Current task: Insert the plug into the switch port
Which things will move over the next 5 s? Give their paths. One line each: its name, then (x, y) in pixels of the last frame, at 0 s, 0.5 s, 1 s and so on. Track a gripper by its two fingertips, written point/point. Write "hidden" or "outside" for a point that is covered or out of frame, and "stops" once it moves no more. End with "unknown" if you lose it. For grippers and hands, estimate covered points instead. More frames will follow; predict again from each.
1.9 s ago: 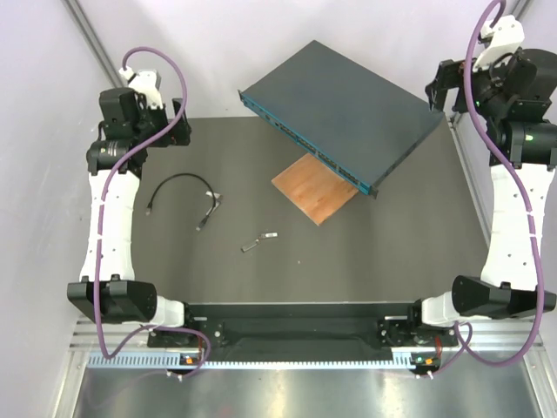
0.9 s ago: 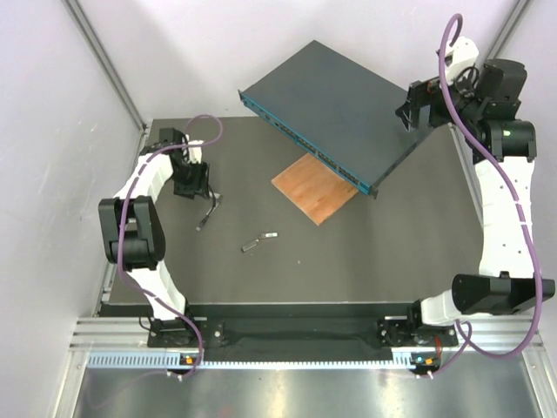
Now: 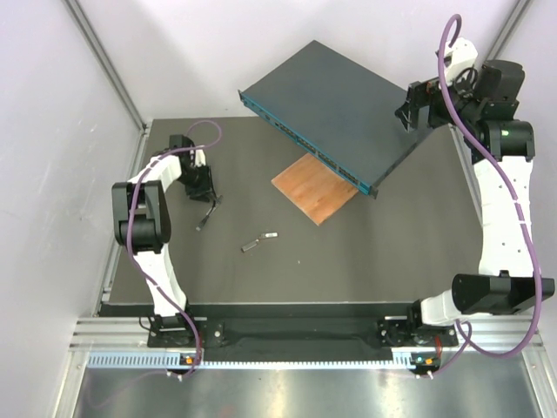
short black network cable: (185, 191) (184, 189) (180, 149) (175, 109) (172, 99) (169, 100) (166, 101) (166, 103) (168, 100) (170, 115) (192, 135)
robot's left gripper: (209, 201)/(216, 199) (213, 199)/(213, 199) (205, 139)/(205, 139) (204, 120)/(204, 120) (201, 127)/(201, 127) (199, 125)/(199, 125) (198, 124)/(198, 124) (199, 124)/(199, 124) (200, 121)/(200, 121) (202, 132)/(208, 139) (214, 191)/(226, 204)
robot's right gripper: (398, 111)/(430, 99) (397, 111)/(429, 99) (379, 116)/(405, 96) (295, 172)/(302, 132) (234, 176)/(237, 146) (214, 157)/(219, 137) (210, 159)/(216, 138) (208, 165)/(212, 144) (208, 162)/(212, 144) (216, 142)/(216, 142) (239, 143)/(239, 143)

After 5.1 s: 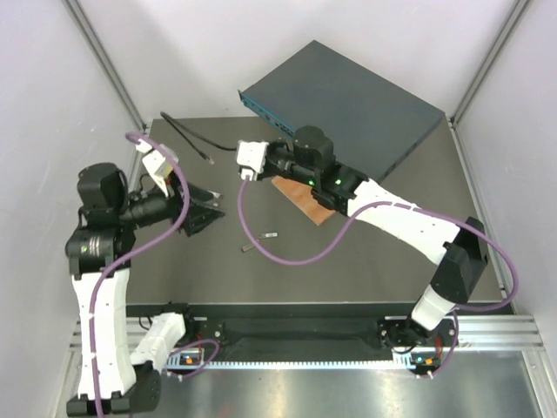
short black network cable: (196, 138) (198, 187) (196, 194) (193, 200) (189, 201) (187, 198) (194, 176) (210, 159) (223, 150) (230, 146) (231, 148)
robot's left gripper: (213, 194)/(225, 209) (199, 162)/(213, 174) (209, 193)/(219, 202) (220, 197)/(225, 203) (231, 196)/(236, 201) (236, 198)/(236, 198) (232, 176)/(232, 176) (243, 146)/(243, 146) (255, 143)/(255, 143) (261, 144)/(261, 144) (264, 147)/(264, 147)
robot's right gripper: (242, 146)/(242, 146) (244, 182)/(244, 182) (245, 170)/(245, 170) (244, 178)/(244, 178) (244, 180)/(244, 180) (247, 180)/(247, 179) (267, 190)/(267, 164) (332, 135)/(363, 106) (413, 139)/(438, 146) (410, 144)/(415, 161) (392, 138)/(396, 151)

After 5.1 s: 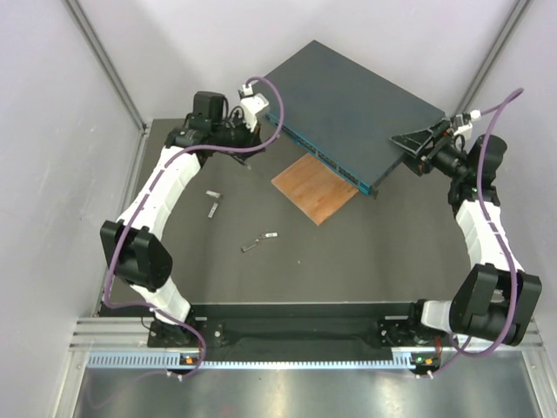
robot's left gripper: (264, 148)/(264, 148) (266, 146)/(266, 146) (264, 142)/(264, 142) (264, 138)/(264, 138) (264, 139)/(264, 139) (264, 142)/(264, 142) (265, 140)/(265, 140) (264, 138)/(264, 138) (264, 134)/(264, 134) (266, 136)/(266, 136) (268, 136)/(268, 136)

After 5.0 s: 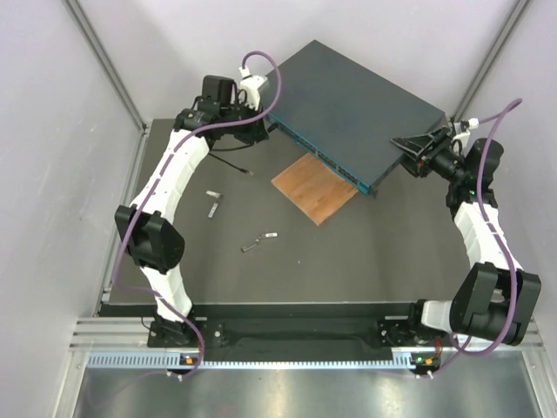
short black network cable: (238, 150) (238, 150) (241, 150) (241, 150) (246, 151) (249, 146) (249, 149) (251, 145) (250, 151) (243, 150) (244, 152)
silver transceiver plug: (213, 208) (213, 208) (213, 208) (213, 208) hidden (212, 202) (212, 202) (214, 201) (211, 207) (208, 204) (222, 153)
robot's left gripper: (268, 137)/(268, 137) (267, 136)/(269, 137) (226, 138)/(241, 143) (179, 190)/(194, 193) (205, 214)/(214, 218) (213, 204)/(218, 206) (212, 205)/(218, 208) (212, 195)/(220, 199) (212, 210)/(214, 211) (210, 206)/(213, 207) (221, 142)/(223, 141)
robot's right gripper: (392, 142)/(392, 151) (392, 143)/(392, 152) (402, 144)/(406, 160) (432, 162)/(445, 175) (438, 161)/(461, 165) (438, 161)/(462, 164) (437, 161)/(460, 164) (437, 158)/(460, 161) (437, 158)/(460, 161) (425, 147)/(448, 146) (322, 155)/(337, 136)

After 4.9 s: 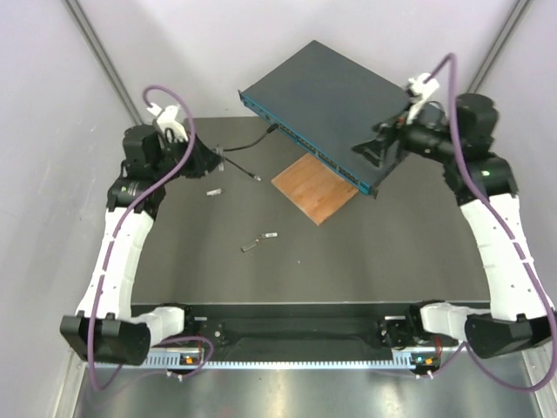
silver transceiver plug: (220, 159) (227, 139) (229, 136) (231, 138) (255, 141) (273, 158) (270, 176) (263, 175) (260, 188) (260, 210) (258, 208)
robot's left gripper: (220, 157)/(223, 157) (226, 133)/(228, 131) (229, 138)/(230, 136) (232, 141)/(233, 139) (234, 150)/(238, 146) (240, 156)/(250, 166) (242, 175)/(250, 188) (242, 173)/(251, 187) (226, 176)/(233, 199) (241, 193)/(240, 210) (252, 199)/(250, 214)
robot's right gripper: (353, 145)/(372, 128) (257, 169)/(268, 145) (236, 152)/(248, 134) (232, 150)/(239, 140) (247, 149)/(247, 149) (281, 156)/(281, 156) (278, 164)/(278, 164) (274, 170)/(274, 170) (274, 188)/(274, 188) (270, 217)/(270, 217) (266, 216)/(266, 216)

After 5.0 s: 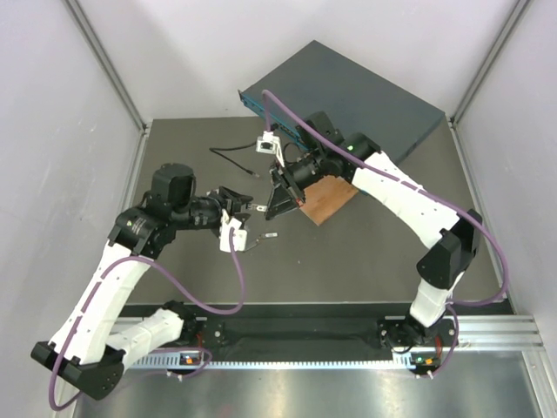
silver transceiver plug: (258, 208) (259, 207) (260, 203) (266, 170) (269, 139) (270, 136) (275, 134) stops
robot's left gripper: (252, 199)/(250, 214) (255, 201)/(254, 209) (258, 204)/(258, 208) (256, 175)/(259, 178) (261, 147)/(265, 149) (262, 144)/(265, 146) (269, 143)/(272, 145) (269, 138)/(272, 140) stops
robot's right gripper: (266, 216)/(266, 216) (267, 216)/(267, 216) (267, 215)/(270, 202) (334, 146)/(351, 128) (403, 148)/(420, 159) (397, 146)/(406, 160) (393, 146)/(396, 154) stops

